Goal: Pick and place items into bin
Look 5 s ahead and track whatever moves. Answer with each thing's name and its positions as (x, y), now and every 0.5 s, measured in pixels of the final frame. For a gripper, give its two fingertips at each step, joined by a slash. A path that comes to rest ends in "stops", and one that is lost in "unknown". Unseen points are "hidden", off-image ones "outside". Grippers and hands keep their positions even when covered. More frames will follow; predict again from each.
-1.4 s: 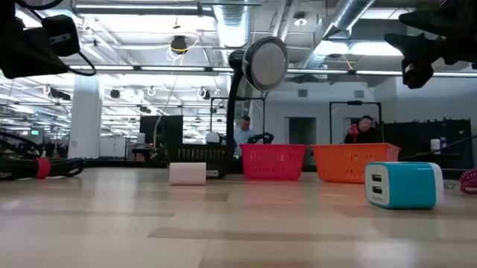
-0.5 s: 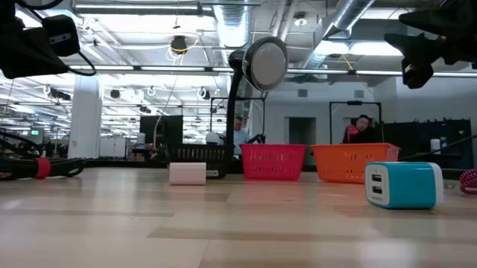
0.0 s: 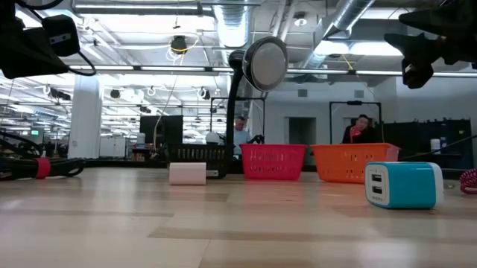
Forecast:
robot's left gripper: (64, 70)/(64, 70) (64, 70)/(64, 70) (64, 70)/(64, 70) (64, 69)/(64, 69) (70, 56)/(70, 56) (65, 56)/(65, 56) (77, 52)/(77, 52) outside outside outside (105, 22)/(98, 8)

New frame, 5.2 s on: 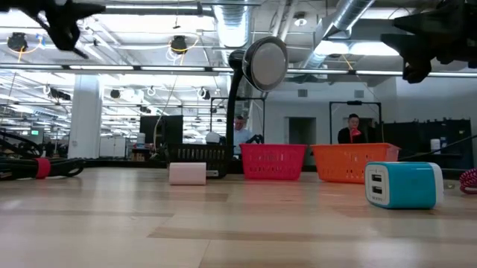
black cable bundle with red strap: (39, 168) (39, 168) (39, 168) (39, 168) (39, 168) (40, 168) (101, 142) (200, 112) (195, 150) hidden hidden
robot's left gripper: (106, 8)/outside (106, 25)/(105, 10) (76, 90)/(80, 84) (61, 131)/(67, 134) (31, 160)/(29, 172) (28, 176)/(26, 186) (111, 145)/(111, 147) (208, 114)/(211, 113) (197, 148)/(201, 147) (196, 158)/(203, 158) (206, 141)/(215, 141)
robot's right gripper: (393, 24)/(382, 37) (383, 33)/(376, 45) (383, 34)/(376, 46) (383, 34)/(376, 45) (383, 34)/(376, 46) (382, 37)/(376, 48) (382, 35)/(376, 46) (383, 33)/(376, 45) (383, 34)/(376, 46) (383, 32)/(376, 44) (387, 26)/(379, 37)

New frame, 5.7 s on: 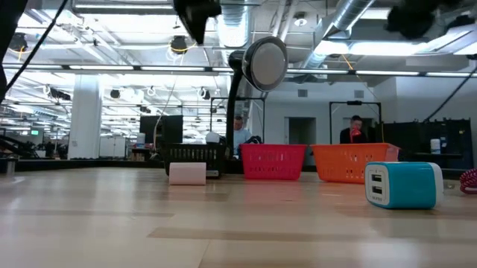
pink braided cable: (472, 181) (472, 181) (472, 181) (468, 178) (386, 108) (268, 61) (219, 81) (211, 118) (208, 132) hidden hidden
robot's left gripper: (194, 41)/(199, 46) outside/(191, 2) stops
robot's right gripper: (404, 14)/(390, 29) outside/(465, 97) outside outside/(475, 180) (399, 118)/(399, 118) (259, 10)/(260, 11) (210, 71)/(210, 71) (216, 98)/(216, 98) (216, 107)/(218, 108) (209, 104)/(216, 111) outside

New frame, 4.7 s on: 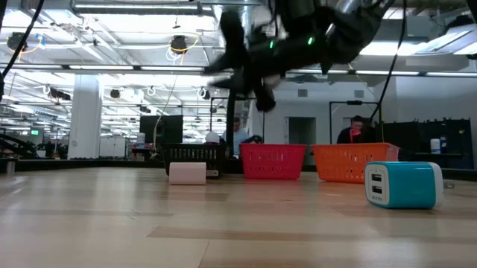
robot's left gripper: (185, 0)/(190, 3) outside (111, 37)/(115, 29) (59, 92)/(54, 77) (1, 141)/outside outside outside outside outside outside outside
robot's right gripper: (201, 74)/(207, 84) outside outside outside/(317, 9) (314, 12)/(315, 21) (315, 14)/(316, 22) (320, 22)/(321, 29) (320, 22)/(320, 29) (319, 21)/(319, 28) stops

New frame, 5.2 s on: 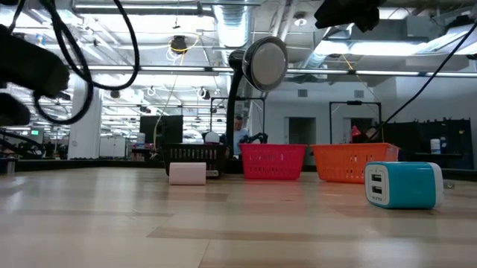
hot pink charger: hidden (70, 122) (209, 86) (264, 113) (266, 133) (267, 141) (271, 147) hidden hidden hidden hidden
robot's left gripper: outside (60, 118)/(49, 116) (237, 77)/(242, 75) (264, 117)/(267, 119) (272, 129)/(273, 131) (270, 140)/(272, 144) (268, 152)/(271, 157) (265, 144)/(268, 149) (237, 61)/(235, 59) (177, 14)/(175, 9) (177, 103)/(168, 98)
robot's right gripper: (317, 18)/(318, 26) (317, 18)/(317, 25) (343, 40)/(345, 48) (389, 48)/(391, 54) (387, 43)/(389, 50) (386, 42)/(388, 48) (386, 42)/(388, 48) (386, 42)/(387, 48) (386, 42)/(388, 49) (384, 67)/(386, 72) (386, 73)/(388, 79)

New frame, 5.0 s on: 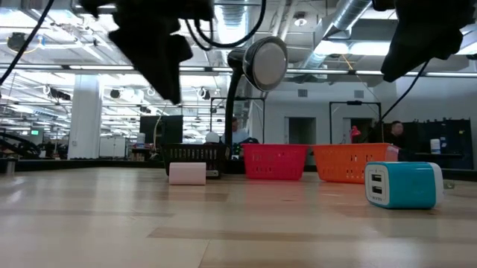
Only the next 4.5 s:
pale pink charger: (188, 173) (188, 173) (192, 173) (197, 173) (196, 173) (198, 173) (200, 173) (217, 148) (237, 116) (257, 85)
robot's left gripper: (177, 103)/(168, 98) (193, 111)/(190, 106) (196, 161)/(187, 163) (206, 163)/(202, 166) (210, 163)/(200, 165) (206, 178)/(195, 183) (210, 178)/(200, 183) (268, 136)/(265, 134) (258, 92)/(255, 90) (269, 85)/(261, 75)
robot's right gripper: (386, 73)/(388, 79) (386, 72)/(388, 78) (386, 72)/(388, 79) (386, 72)/(388, 79) (386, 72)/(387, 78) (386, 72)/(387, 78) (384, 71)/(385, 77) (382, 70)/(383, 76) (382, 70)/(383, 76) (378, 68)/(379, 75)

